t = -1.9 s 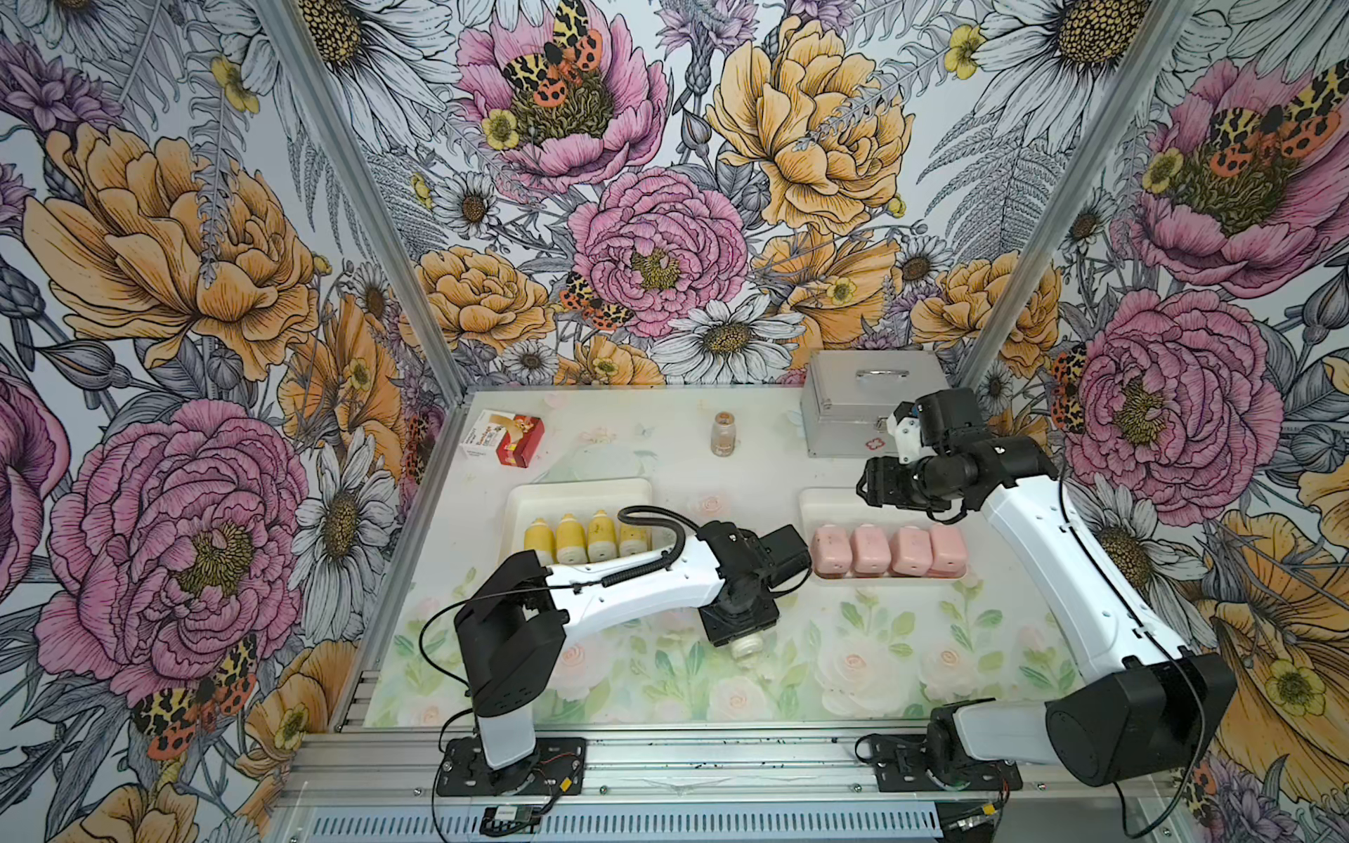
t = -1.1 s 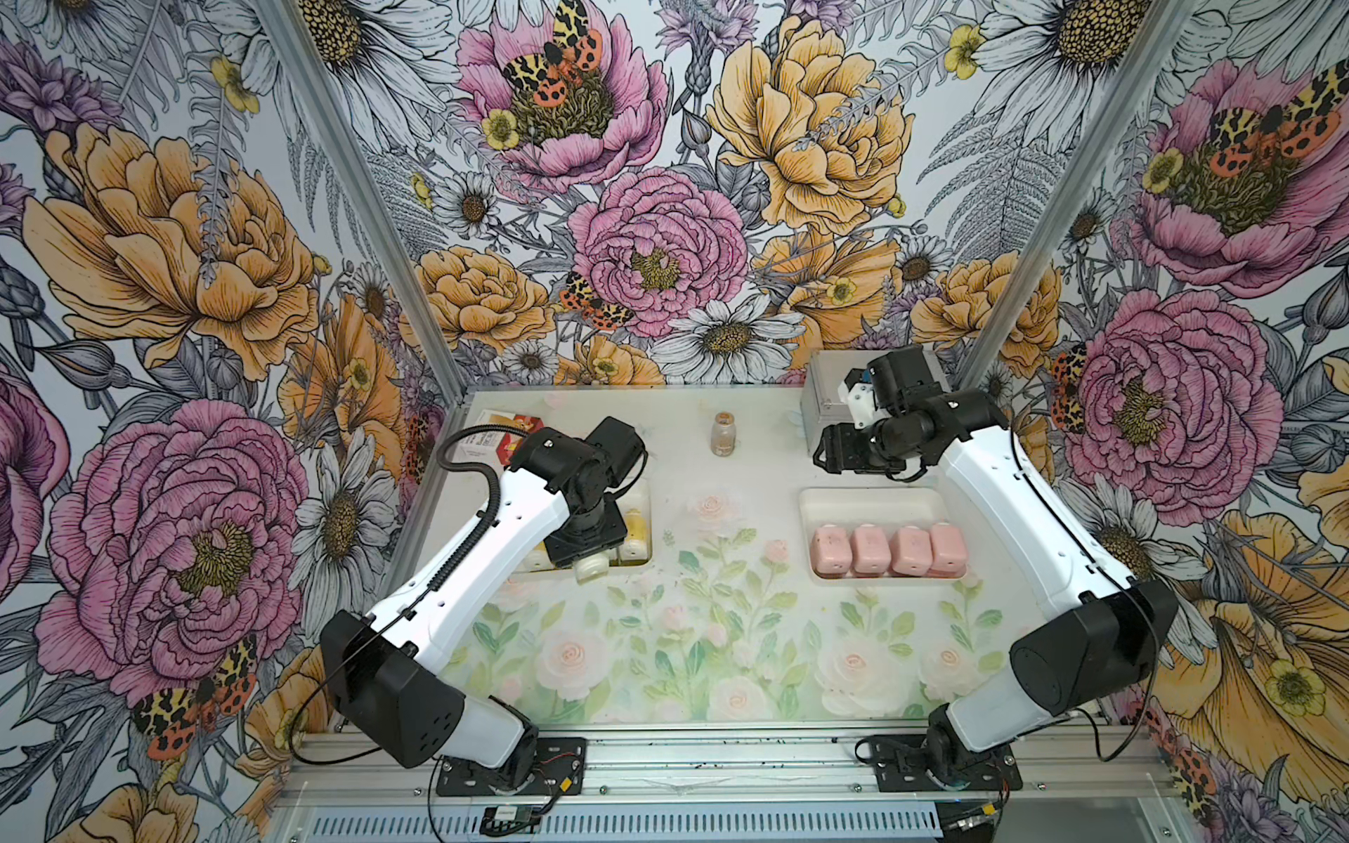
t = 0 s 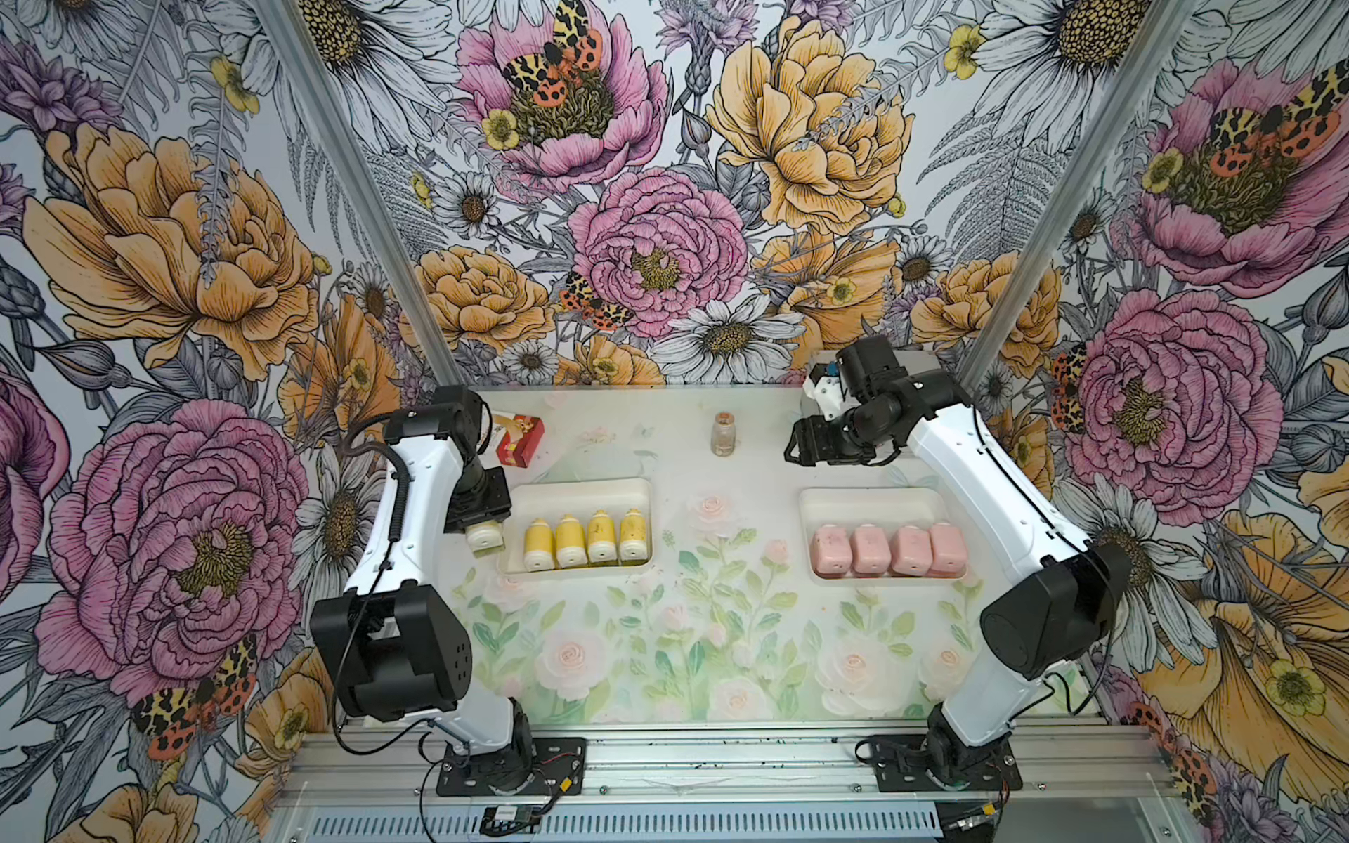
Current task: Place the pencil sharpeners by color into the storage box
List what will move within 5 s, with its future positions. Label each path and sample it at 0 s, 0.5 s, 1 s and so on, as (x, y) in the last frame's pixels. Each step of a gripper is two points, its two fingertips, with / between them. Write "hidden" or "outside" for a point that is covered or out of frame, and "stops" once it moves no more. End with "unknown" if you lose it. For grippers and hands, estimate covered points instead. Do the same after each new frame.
yellow pencil sharpener: (485, 529) (491, 524) (498, 527) (505, 534) (512, 542) stops
robot's left gripper: (469, 529)/(500, 520) (479, 524)/(508, 519) (486, 523)/(515, 518) (501, 538)/(529, 533) (504, 541)/(531, 537) stops
robot's right gripper: (787, 457)/(820, 455) (779, 459)/(812, 458) (777, 460)/(810, 459) (777, 461)/(809, 459) (774, 462)/(806, 460) (771, 465)/(803, 463) stops

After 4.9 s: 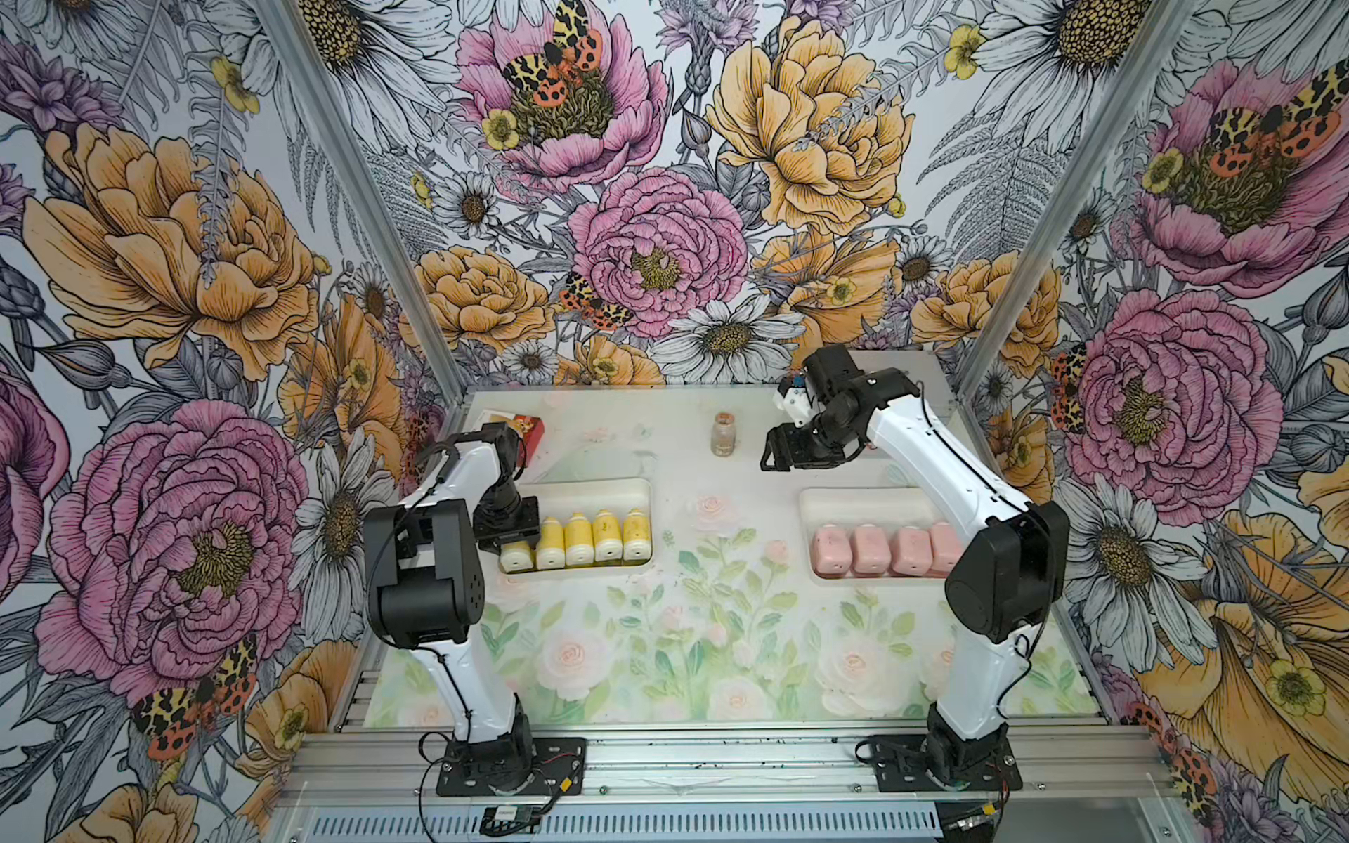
robot's left gripper: (505, 553)/(535, 547) (503, 548)/(534, 542) (503, 534)/(534, 529) (510, 521)/(541, 515) (528, 494)/(562, 489) (556, 469)/(607, 468) (548, 439)/(607, 438) (513, 456)/(574, 453) (477, 492)/(535, 480) (488, 493)/(543, 481) (490, 494)/(544, 481)
robot's right gripper: (763, 467)/(794, 465) (762, 467)/(793, 465) (762, 467)/(793, 464) (761, 466)/(792, 464) (764, 464)/(798, 462) (786, 464)/(836, 463) (829, 447)/(887, 445) (866, 442)/(929, 442) (878, 443)/(940, 448) (897, 464)/(959, 474) (890, 477)/(948, 485)

